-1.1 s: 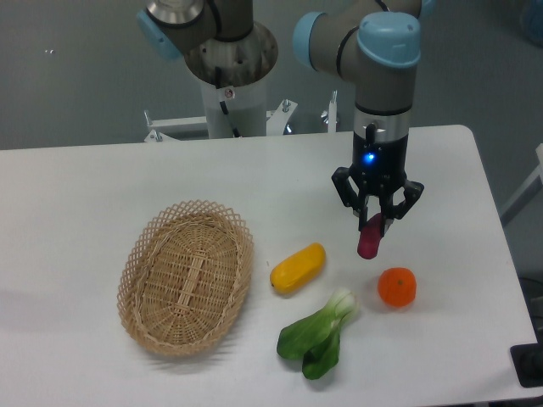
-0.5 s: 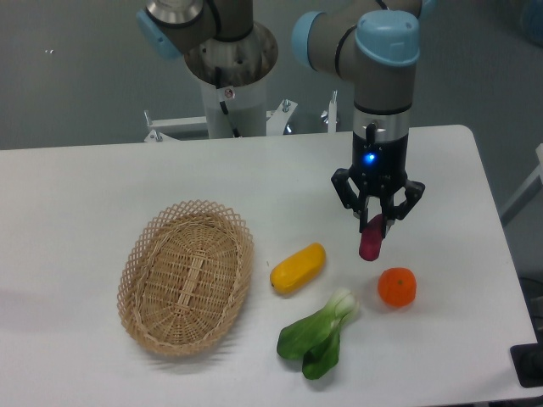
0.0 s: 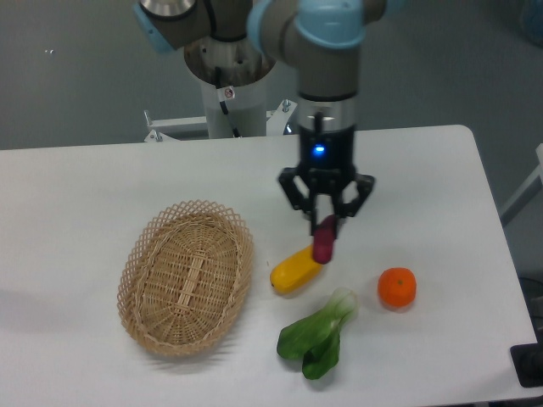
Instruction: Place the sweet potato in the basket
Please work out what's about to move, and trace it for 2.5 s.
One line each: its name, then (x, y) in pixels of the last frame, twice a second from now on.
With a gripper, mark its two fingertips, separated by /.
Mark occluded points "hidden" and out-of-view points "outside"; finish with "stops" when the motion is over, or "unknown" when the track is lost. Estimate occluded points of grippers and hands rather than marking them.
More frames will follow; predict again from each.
purple sweet potato: (325, 239) (235, 254) (204, 266) (199, 275) (194, 284) (194, 285)
gripper: (331, 235)/(320, 234) (238, 245)/(227, 244) (198, 266)/(189, 264) (196, 274)/(187, 271) (211, 276)/(170, 267) (307, 276)/(258, 269)

